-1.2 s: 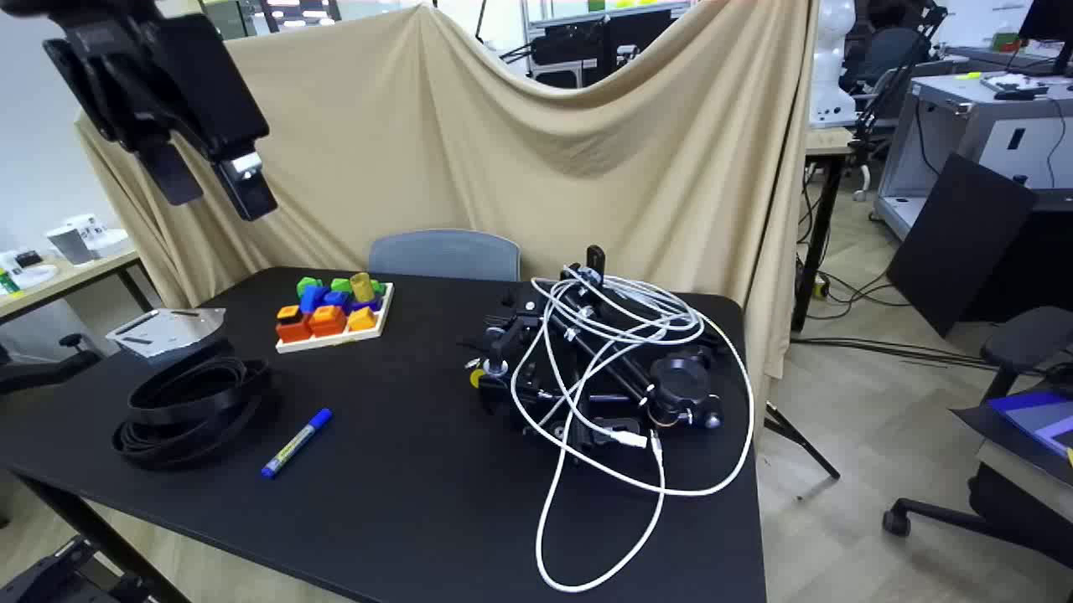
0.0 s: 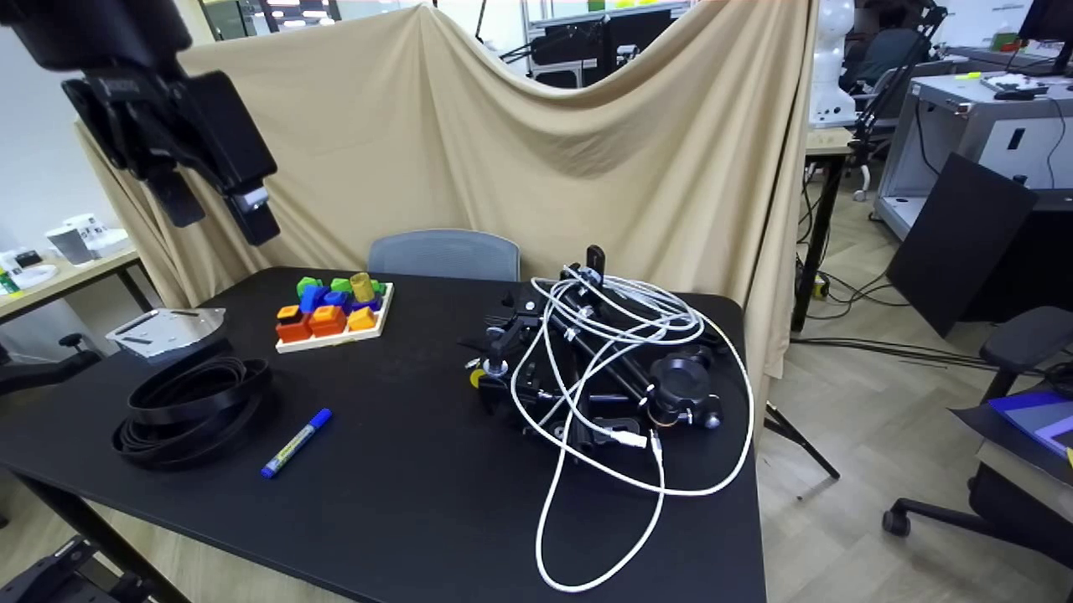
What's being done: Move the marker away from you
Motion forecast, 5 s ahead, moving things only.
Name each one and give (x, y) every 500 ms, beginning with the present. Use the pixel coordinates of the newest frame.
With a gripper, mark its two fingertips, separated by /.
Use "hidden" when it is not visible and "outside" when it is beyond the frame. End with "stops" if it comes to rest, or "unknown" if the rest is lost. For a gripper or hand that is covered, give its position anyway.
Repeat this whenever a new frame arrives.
blue marker: (297, 442) (297, 442) (297, 442) (297, 442) (297, 442) (297, 442) (297, 442) (297, 442) (300, 444) (310, 426) (322, 402)
robot gripper: (188, 223)/(263, 238) (175, 286)/(246, 297) (180, 311)/(241, 309) (187, 321)/(248, 320) (219, 360)/(272, 358) (240, 384)/(287, 386) (260, 406)/(301, 411) (280, 427)/(314, 437) (300, 433)/(315, 439) (310, 416)/(323, 421) (320, 392)/(332, 397)

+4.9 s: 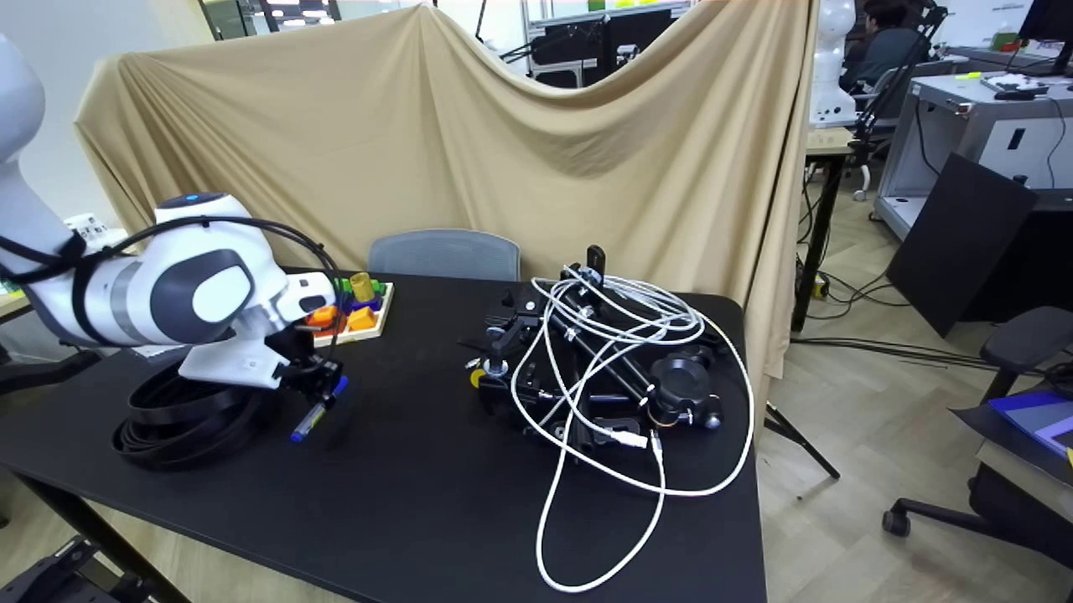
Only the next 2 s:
blue marker: (320, 409) (334, 362) (335, 362) (339, 373) (338, 374)
robot gripper: (319, 399)/(330, 404) (332, 353)/(344, 357) (334, 353)/(345, 357) (337, 364)/(349, 368) (326, 355)/(358, 358)

